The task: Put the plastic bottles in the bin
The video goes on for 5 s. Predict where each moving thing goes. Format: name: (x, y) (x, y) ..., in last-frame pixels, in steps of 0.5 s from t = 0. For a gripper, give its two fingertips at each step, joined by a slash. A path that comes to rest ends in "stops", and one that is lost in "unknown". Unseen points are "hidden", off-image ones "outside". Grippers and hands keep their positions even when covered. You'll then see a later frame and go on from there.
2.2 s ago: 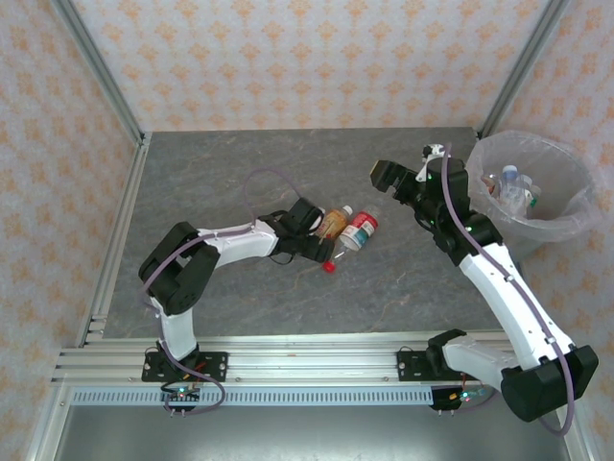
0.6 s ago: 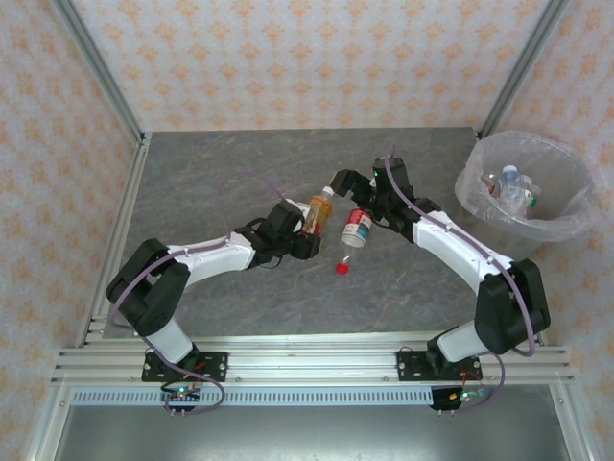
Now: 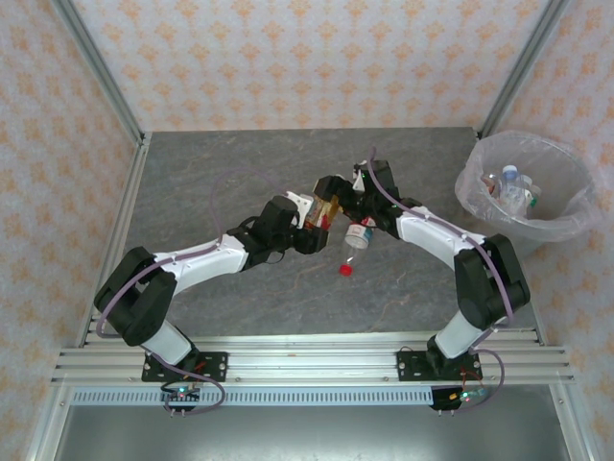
amber tea bottle with white cap: (323, 208) (327, 206) (345, 196) (374, 183) (432, 164) (503, 150) (529, 155) (520, 170) hidden hidden (542, 212)
robot's left gripper: (307, 227)/(325, 234) (310, 227)/(330, 235) (303, 211)/(328, 225) (259, 201)/(292, 206) (235, 207)/(270, 202) (238, 212)/(272, 207) (237, 213)/(272, 209) (235, 214)/(270, 208) (235, 215)/(270, 210) (236, 214)/(270, 208) (231, 217)/(265, 210)
robot's right gripper: (317, 190)/(337, 205) (322, 191)/(335, 200) (335, 185)/(351, 193) (371, 162)/(390, 168) (430, 134)/(456, 141) (515, 118)/(548, 132) (571, 124)/(599, 144) (527, 140)/(567, 166) (546, 162)/(583, 192) (469, 133)/(513, 149) (362, 185)/(396, 191)

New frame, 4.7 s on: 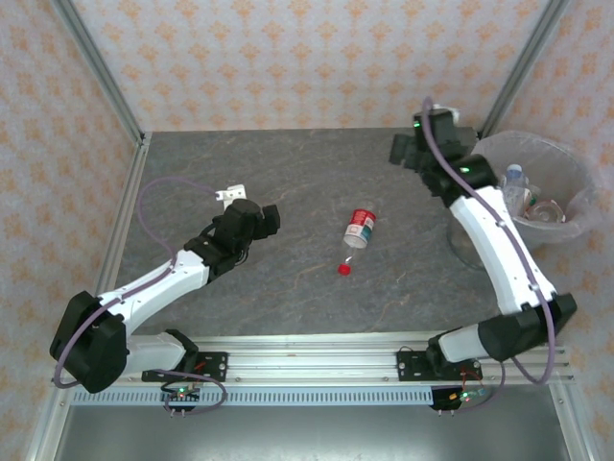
clear bottle with red cap and label: (358, 233) (358, 233) (353, 232) (360, 233) (366, 229) (380, 205) (416, 173) (485, 150) (532, 150) (538, 158) (524, 167)
robot's right gripper: (406, 145)/(447, 153) (351, 202)/(384, 208) (342, 222)/(372, 228) (352, 224)/(372, 229) (359, 216)/(375, 221) (370, 187)/(387, 191) (402, 155)/(420, 159) (484, 121)/(506, 130) (563, 119)/(587, 132) (542, 126)/(563, 134) (522, 140)/(564, 159)

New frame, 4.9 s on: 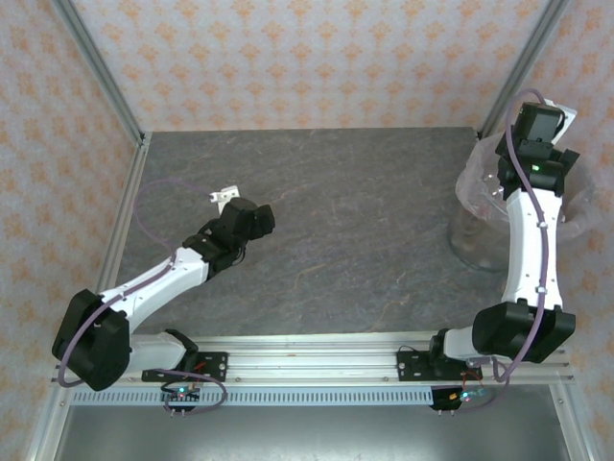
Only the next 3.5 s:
clear bottle with red cap and label: (528, 167) (507, 165) (496, 163) stops
robot's left gripper: (230, 220)/(263, 211) (186, 213)/(221, 200) (134, 238)/(167, 219) (163, 229)/(196, 218) (177, 221)/(211, 214) stops
robot's right gripper: (523, 140)/(561, 157) (444, 134)/(486, 144) (387, 211)/(420, 207) (392, 223)/(424, 222) (403, 221)/(435, 222) (408, 220)/(441, 224) (409, 208)/(440, 213) unknown

